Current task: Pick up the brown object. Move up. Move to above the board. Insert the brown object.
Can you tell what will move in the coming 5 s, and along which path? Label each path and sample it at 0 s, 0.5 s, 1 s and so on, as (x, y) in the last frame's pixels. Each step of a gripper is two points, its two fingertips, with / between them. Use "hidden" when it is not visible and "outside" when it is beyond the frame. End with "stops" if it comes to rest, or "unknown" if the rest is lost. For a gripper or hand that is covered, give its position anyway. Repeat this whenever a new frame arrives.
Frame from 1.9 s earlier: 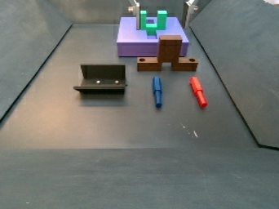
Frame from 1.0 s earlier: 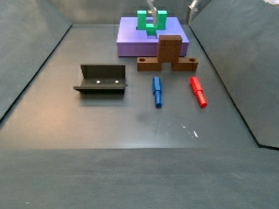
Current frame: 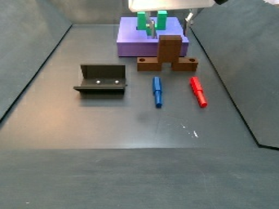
brown T-shaped block: (168, 55) (168, 55) (168, 55) (168, 55) (168, 55) (168, 55) (170, 54) (172, 54) (173, 55) (176, 40) (179, 19)
gripper: (153, 36)/(183, 34) (154, 46)/(182, 44) (154, 46)/(183, 44) (155, 48)/(183, 46) (156, 48)/(185, 47) (157, 47)/(186, 46) (164, 45)/(177, 45) (165, 45)/(178, 44) (166, 45)/(179, 45) (169, 29)/(183, 29) (168, 20)/(183, 20)

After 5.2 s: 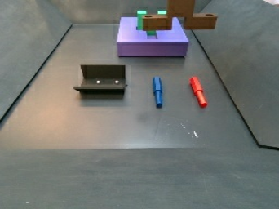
brown T-shaped block: (180, 10) hidden hidden hidden hidden hidden (160, 0) (152, 0) (151, 8) (150, 12) (153, 13)

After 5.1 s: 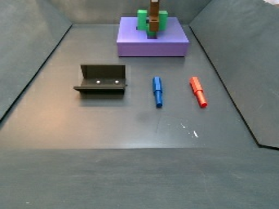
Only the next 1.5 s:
brown T-shaped block: (154, 13) (151, 18) (151, 21) (151, 24)
gripper: outside (151, 1)/(150, 4) (151, 3)/(151, 6) (149, 9)/(149, 12)

